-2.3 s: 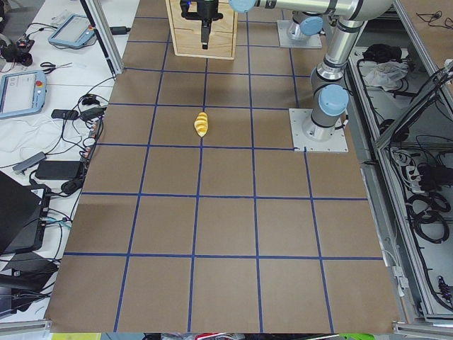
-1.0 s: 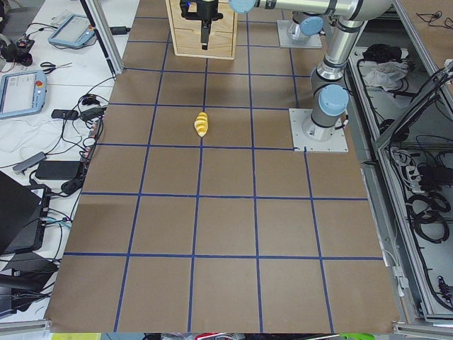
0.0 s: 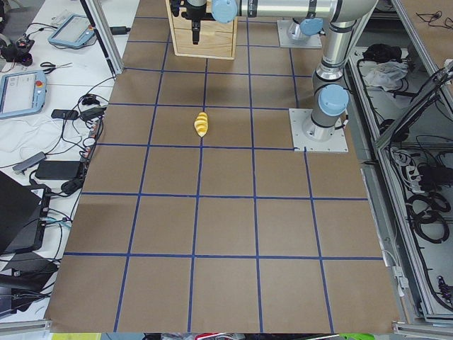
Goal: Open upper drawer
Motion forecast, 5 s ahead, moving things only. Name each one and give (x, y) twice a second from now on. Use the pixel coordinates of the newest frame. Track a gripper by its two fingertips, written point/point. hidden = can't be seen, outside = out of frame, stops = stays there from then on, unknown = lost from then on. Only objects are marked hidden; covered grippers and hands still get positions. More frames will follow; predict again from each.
black robot gripper: (195, 44)/(196, 40) (198, 37)/(199, 33) (201, 33)/(201, 30) (203, 31)/(203, 28) (204, 33)/(204, 29) (204, 34)/(204, 29) (204, 35)/(204, 30) (203, 36)/(204, 32) (201, 38)/(202, 34) (198, 40)/(199, 37) (196, 45)/(197, 41)

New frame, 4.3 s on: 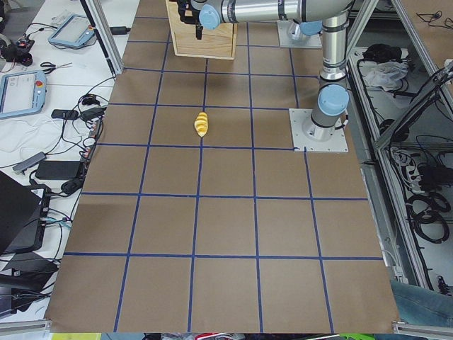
wooden upper drawer with black handle: (202, 13) (202, 16) (201, 19) (201, 22) (200, 25) (200, 27) stops
black robot gripper: (199, 39)/(200, 35) (197, 44)/(197, 40) (195, 48)/(196, 44) (194, 51)/(195, 47) (194, 54)/(195, 50) (195, 56)/(195, 52) (195, 58)/(196, 53) (199, 57)/(200, 52) (204, 54)/(204, 50) (209, 52)/(209, 48) (208, 51)/(209, 47)

